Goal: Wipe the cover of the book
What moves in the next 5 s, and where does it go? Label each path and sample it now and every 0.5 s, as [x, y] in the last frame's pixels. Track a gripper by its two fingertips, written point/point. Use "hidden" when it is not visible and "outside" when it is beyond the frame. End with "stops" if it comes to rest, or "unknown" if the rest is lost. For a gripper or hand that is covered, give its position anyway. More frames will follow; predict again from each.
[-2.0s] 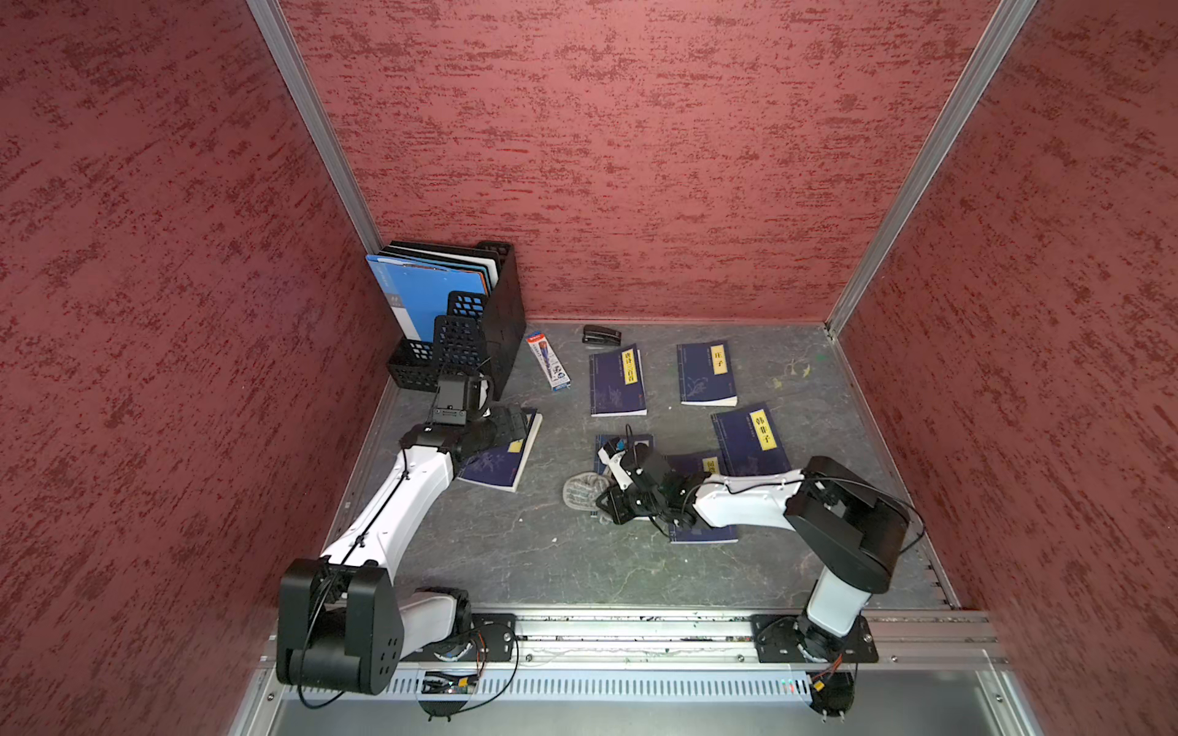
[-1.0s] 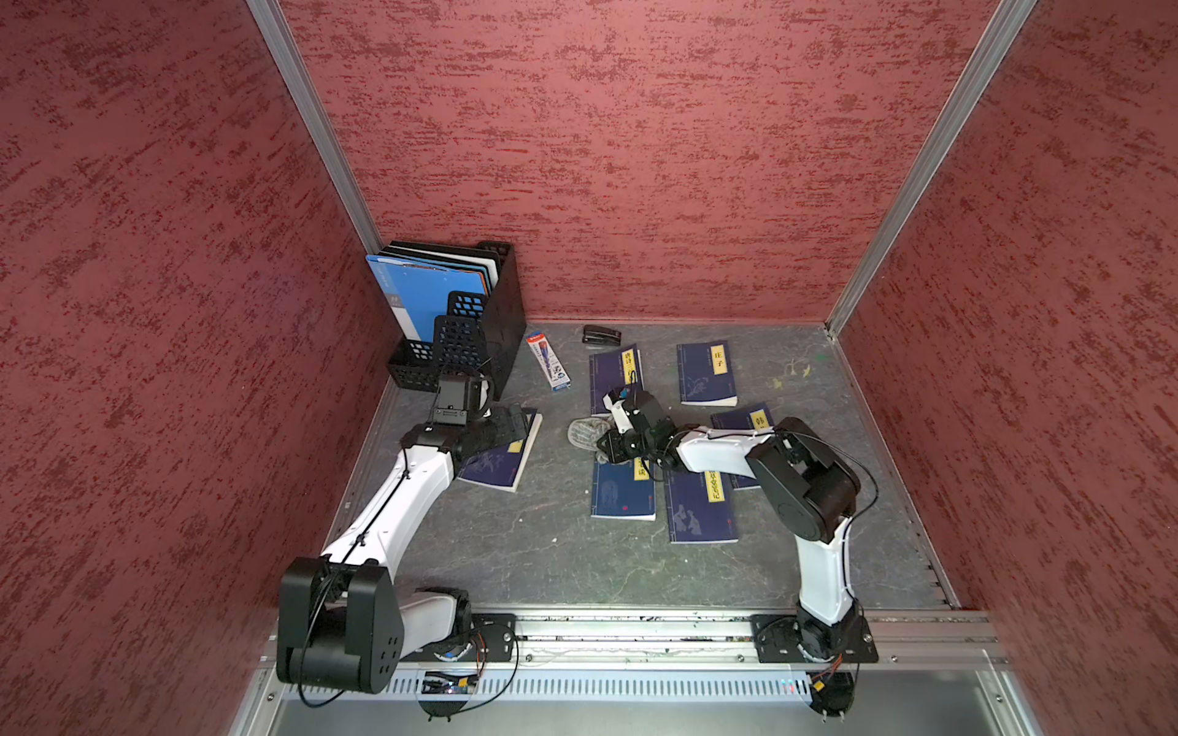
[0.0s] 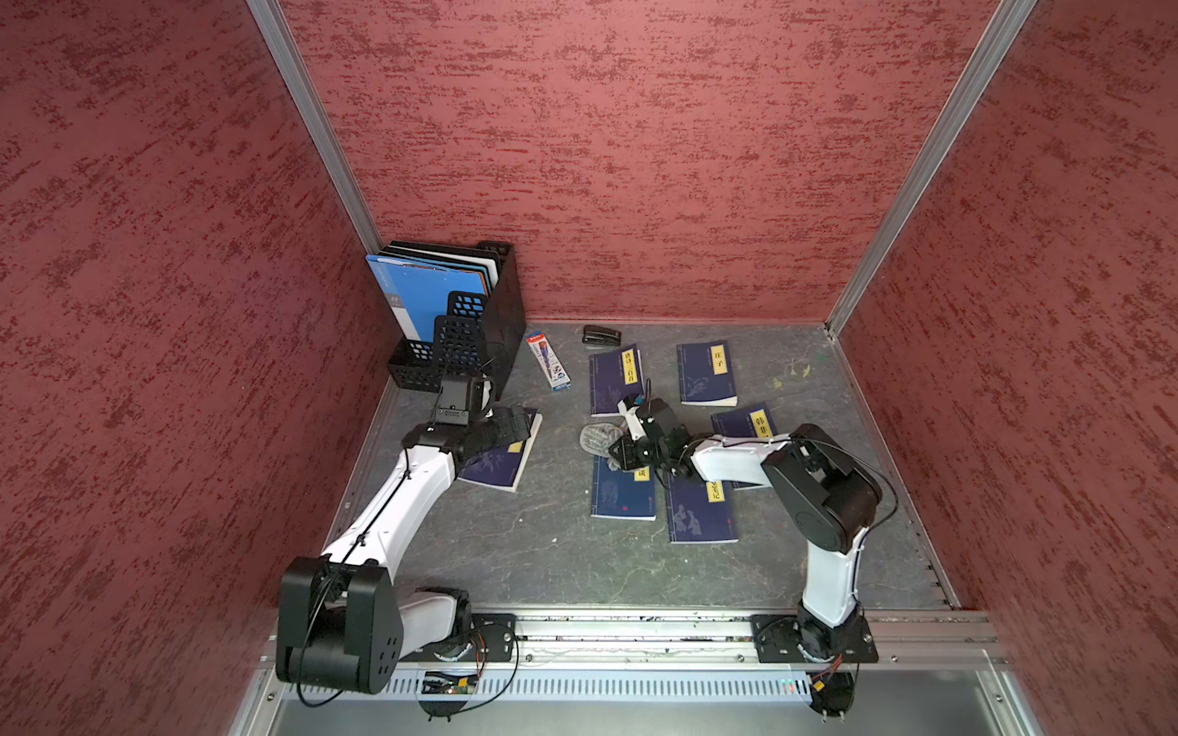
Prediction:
gray striped cloth: [604, 442] [610, 438] [616, 435] [614, 478] [614, 479] [618, 480] [621, 470] [635, 443] [663, 452] [689, 457] [693, 467]
robot's left gripper: [487, 433]/[528, 420] [489, 430]/[530, 418] [496, 433]/[538, 422] [500, 425]/[542, 414] [503, 425]/[545, 415] [507, 426]/[549, 416] [511, 428]/[552, 419] [516, 427]/[559, 420] [529, 430]/[572, 425] [537, 430]/[580, 428] [552, 434]/[594, 432]
robot's right gripper: [612, 450]/[617, 449] [616, 499]/[621, 497] [623, 448]/[629, 447] [625, 486]/[630, 484] [625, 468]/[631, 467] [631, 478]/[637, 477] [624, 495]/[631, 493] [636, 446]/[643, 445] [672, 446]/[681, 445] [695, 467]/[712, 467] [684, 453]/[715, 452]

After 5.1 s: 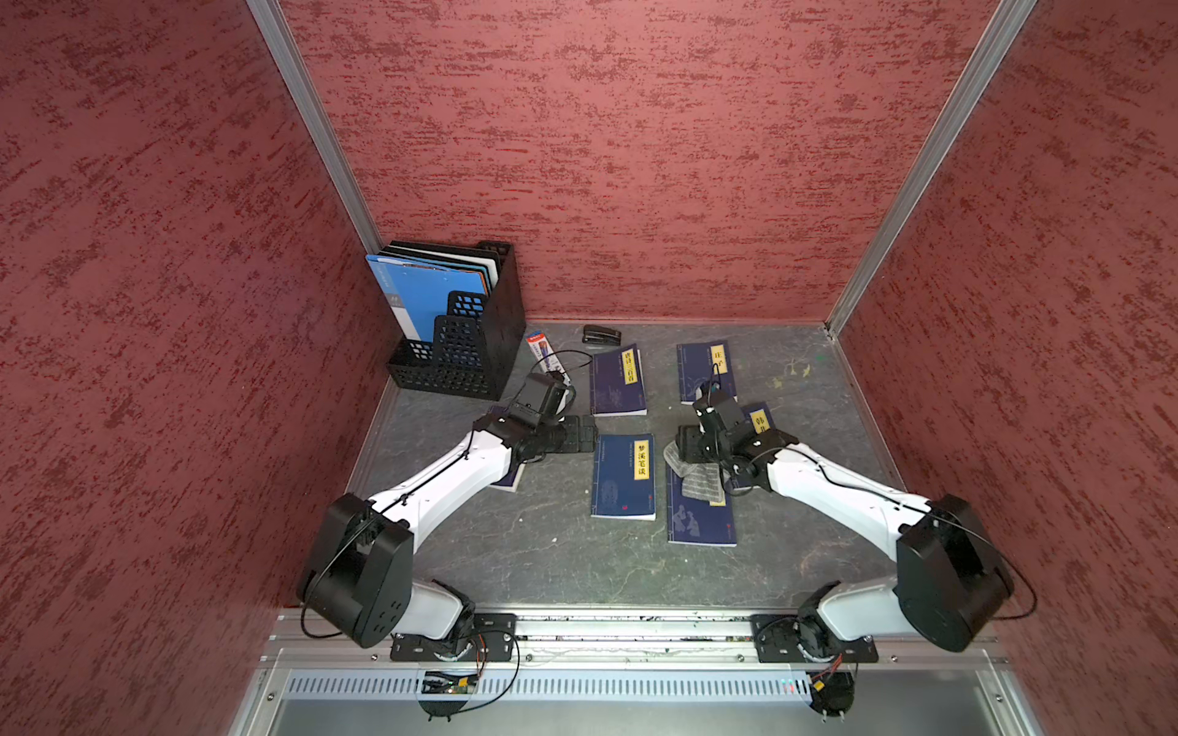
blue book with yellow label: [624, 477] [624, 477] [623, 477] [622, 477] [619, 473] [611, 466] [592, 453] [572, 441] [552, 435] [531, 438] [511, 441]
robot's left gripper: [555, 435]/[597, 434] [568, 461]/[609, 459] [585, 474]/[616, 472] [593, 476]/[621, 474] [592, 467]/[611, 462] [591, 464]/[604, 461] [604, 459]/[609, 457] [576, 451]/[578, 450] [526, 420]/[529, 419] [500, 429]/[503, 428] [494, 429]/[497, 428]
robot's right gripper: [678, 439]/[709, 438] [641, 467]/[666, 463] [644, 484]/[657, 483] [643, 486]/[653, 485] [638, 483]/[648, 483] [635, 478]/[645, 478] [628, 475]/[639, 475] [619, 476]/[642, 474] [624, 468]/[650, 463] [615, 441]/[641, 434] [615, 445]/[640, 436]

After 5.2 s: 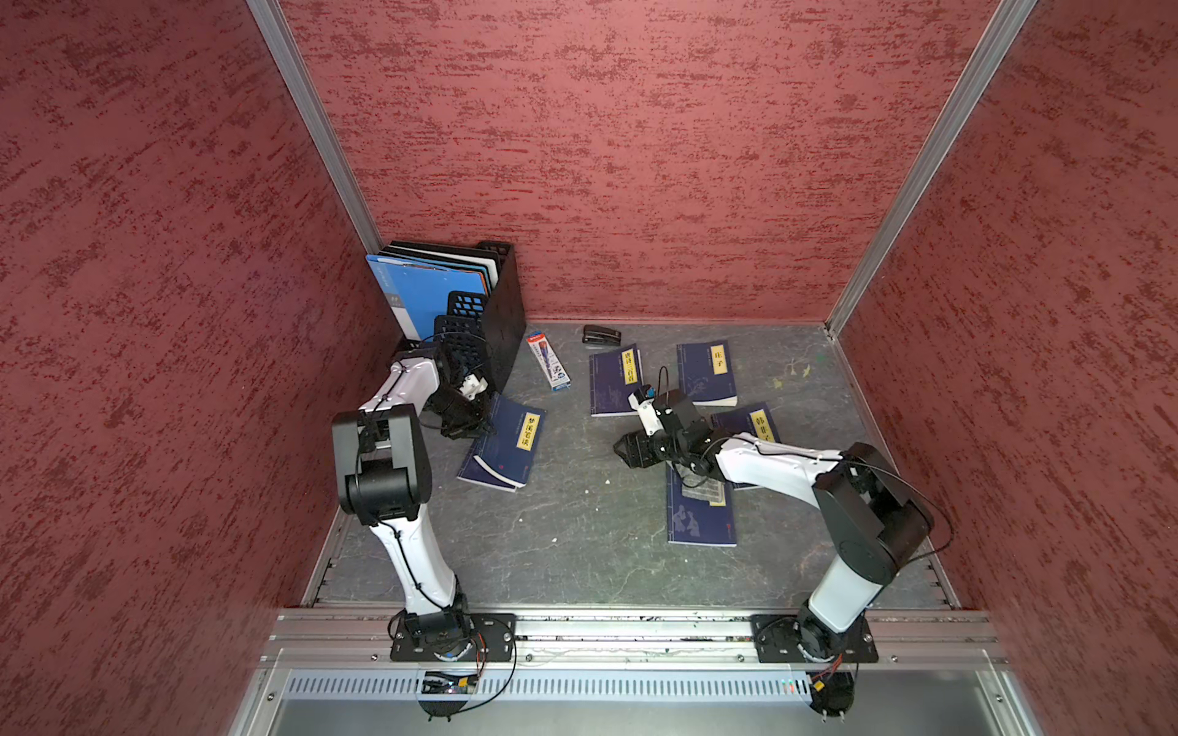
robot's left gripper: [493, 435]/[496, 434] [489, 440]/[493, 440] [470, 444]/[488, 443] [485, 430]/[522, 433] [507, 463]/[548, 466] [498, 469]/[538, 473] [486, 477]/[527, 478] [480, 482]/[522, 481] [475, 486]/[517, 482] [479, 483]/[522, 481] [553, 440]/[593, 441]
robot's right gripper: [616, 447]/[640, 439] [615, 448]/[639, 440] [614, 449]/[638, 441] [613, 445]/[637, 436] [616, 444]/[642, 437] [618, 445]/[644, 438] [618, 445]/[644, 438] [618, 445]/[644, 438] [618, 446]/[644, 438] [623, 447]/[650, 439] [675, 444]/[709, 442]

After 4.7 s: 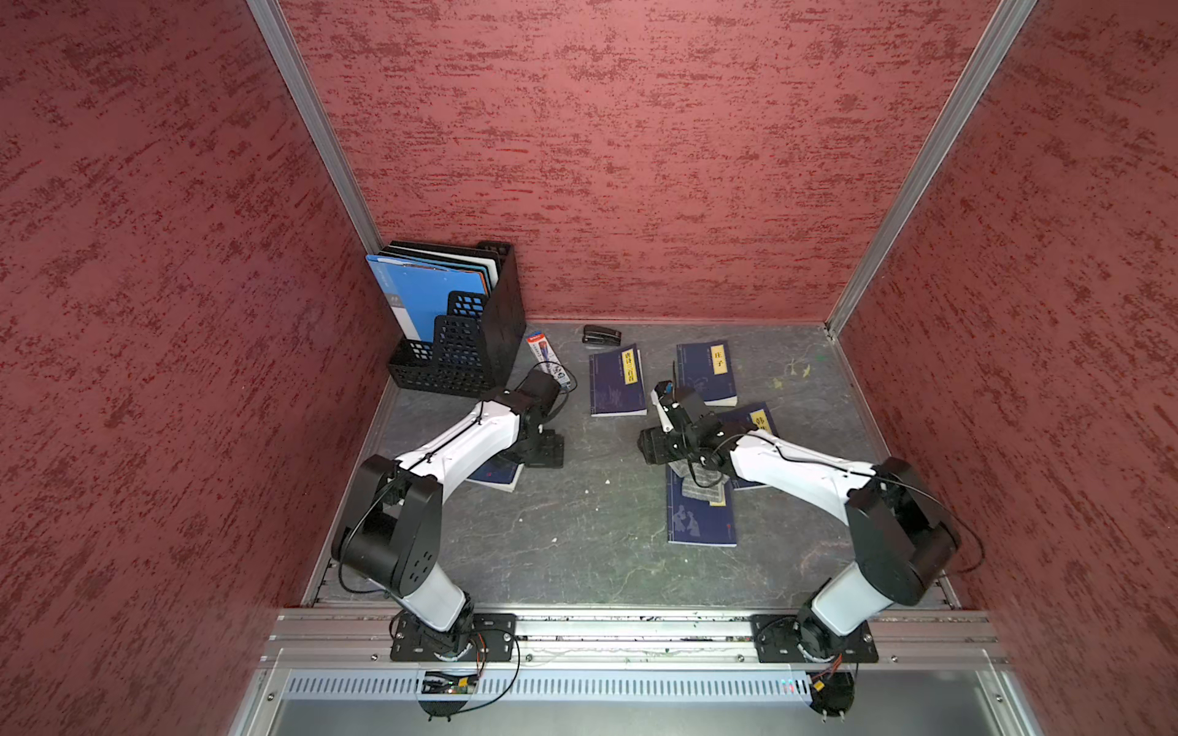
gray striped cloth: [694, 469] [694, 469] [692, 466] [672, 458] [633, 449] [633, 449] [632, 447] [626, 440] [618, 432] stops
navy book with yellow label: [699, 499] [699, 499] [699, 499] [677, 491] [648, 484] [642, 484] [640, 479] [630, 471] [620, 466] stops
robot's left gripper: [511, 462]/[553, 462] [561, 437]/[600, 438] [559, 440]/[596, 440] [553, 439]/[590, 437] [557, 453]/[592, 449] [588, 467]/[613, 462] [602, 477]/[619, 473] [599, 466]/[611, 463] [585, 453]/[604, 448] [567, 439]/[592, 433] [538, 448]/[569, 441]
robot's right gripper: [640, 443]/[670, 437] [691, 469]/[724, 470] [699, 500]/[733, 505] [683, 489]/[706, 494] [654, 472]/[675, 476] [656, 477]/[679, 479] [661, 495]/[679, 495] [645, 485]/[660, 483] [634, 478]/[653, 474] [617, 432]/[643, 424] [614, 420]/[639, 411]

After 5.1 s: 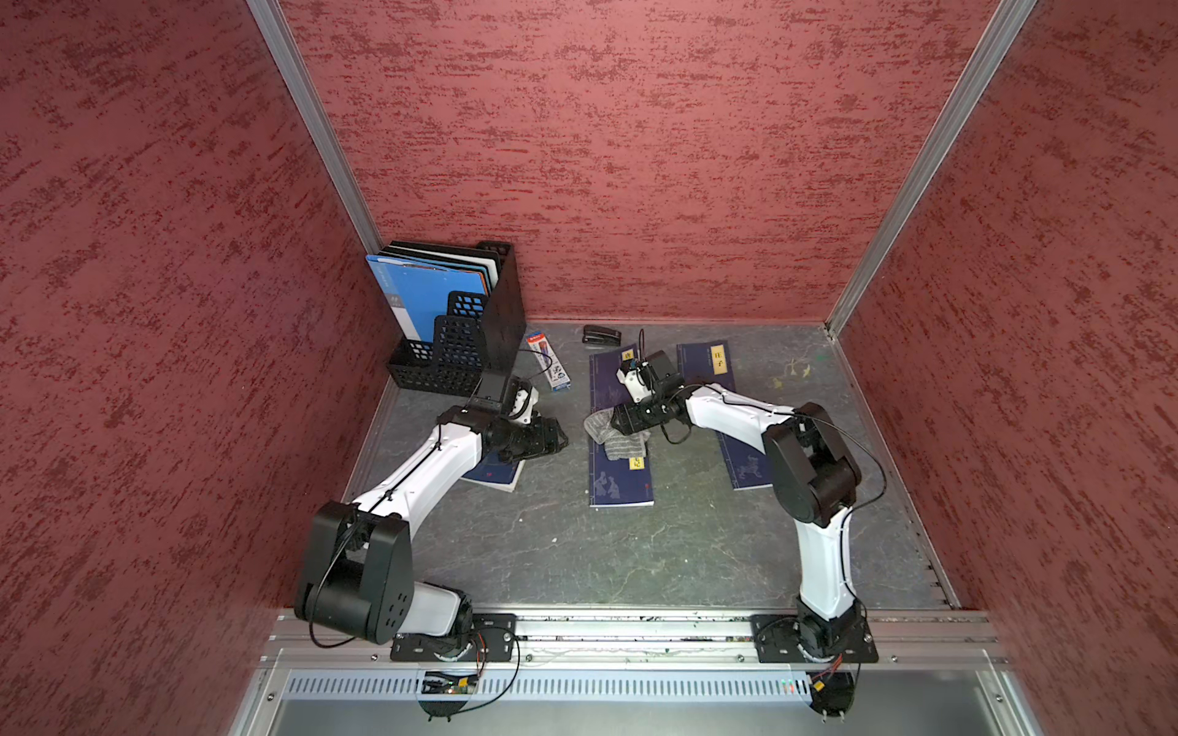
gray striped cloth: [617, 434] [617, 434] [619, 450] [621, 466] [621, 471] [620, 467] [619, 462] [623, 457] stops
robot's right gripper: [613, 423]/[637, 415] [622, 430]/[628, 428] [625, 421]/[629, 420] [624, 466]/[645, 458] [624, 448]/[648, 442] [614, 465]/[642, 467] [615, 462]/[639, 461] [629, 462]/[642, 456] [608, 438]/[639, 430] [607, 461]/[640, 459] [618, 460]/[634, 459]

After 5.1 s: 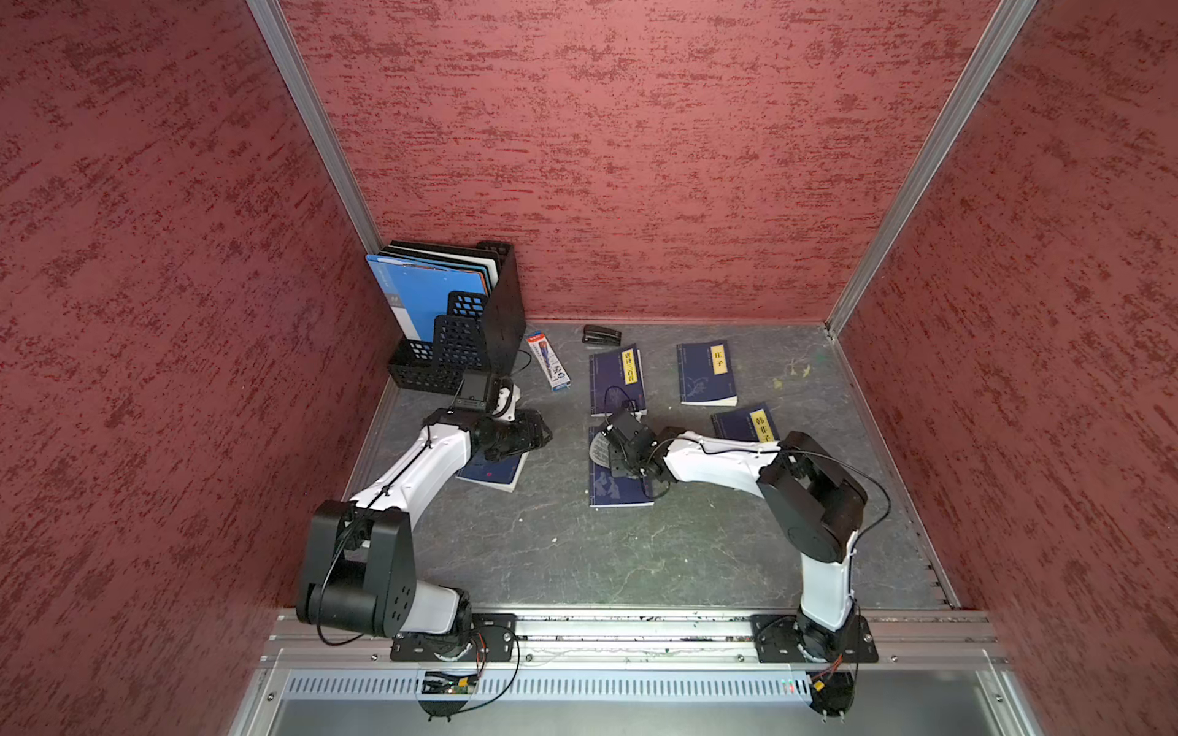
robot's left gripper: [522, 446]/[551, 436] [521, 446]/[550, 436] [521, 446]/[550, 436] [521, 446]/[550, 436] [519, 444]/[548, 434] [518, 445]/[547, 435] [515, 441]/[546, 430] [508, 439]/[541, 427] [502, 437]/[538, 424] stops
robot's right gripper: [618, 459]/[630, 458] [617, 475]/[624, 473] [609, 476]/[637, 466] [610, 466]/[648, 454] [616, 473]/[641, 466] [629, 459]/[634, 458] [630, 450]/[633, 449] [630, 476]/[633, 475] [628, 437]/[631, 437] [630, 486]/[632, 485] [620, 430]/[622, 430]

